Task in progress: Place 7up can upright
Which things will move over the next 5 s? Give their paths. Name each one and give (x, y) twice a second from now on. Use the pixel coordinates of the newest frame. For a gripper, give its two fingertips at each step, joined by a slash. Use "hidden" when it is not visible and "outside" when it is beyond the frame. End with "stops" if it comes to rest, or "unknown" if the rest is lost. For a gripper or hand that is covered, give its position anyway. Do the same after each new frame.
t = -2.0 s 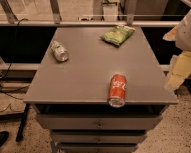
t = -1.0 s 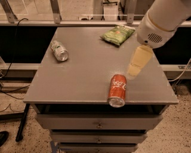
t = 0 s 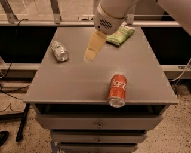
silver and green 7up can: (59, 51) (59, 51) (59, 51) (59, 51) (59, 51) (59, 51) (59, 51) (60, 50) (62, 47) (64, 44) (67, 36)
robot gripper with yellow fingers: (87, 61)/(97, 24) (72, 56)/(84, 22) (47, 53)/(67, 27) (31, 52)/(59, 32) (30, 52)/(63, 35) (34, 54)/(66, 37) (38, 56)/(69, 39) (43, 56)/(71, 40) (49, 52)/(70, 38) (55, 47)/(70, 37) (58, 39)/(72, 30)

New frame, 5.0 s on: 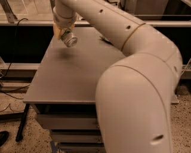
silver and green 7up can: (67, 36) (73, 30) (82, 26) (90, 25) (104, 26) (113, 32) (116, 37) (119, 37) (119, 38) (118, 41) (118, 44)
robot gripper with yellow fingers: (58, 39)/(72, 30) (63, 32)/(74, 24) (73, 28)/(82, 20) (82, 26)/(88, 18) (96, 28)/(102, 19) (105, 33)/(111, 25) (109, 38)/(116, 28) (112, 37)/(119, 28) (113, 38)/(121, 28) (112, 41)/(119, 32) (112, 44)/(120, 35)

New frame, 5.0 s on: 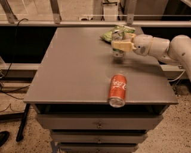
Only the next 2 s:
silver and green 7up can: (118, 44) (120, 47) (120, 49) (121, 50) (122, 51)
robot gripper with yellow fingers: (112, 44)/(120, 35) (113, 47)/(121, 38) (120, 46)/(130, 34) (132, 43)/(144, 26) (143, 39)/(158, 18)

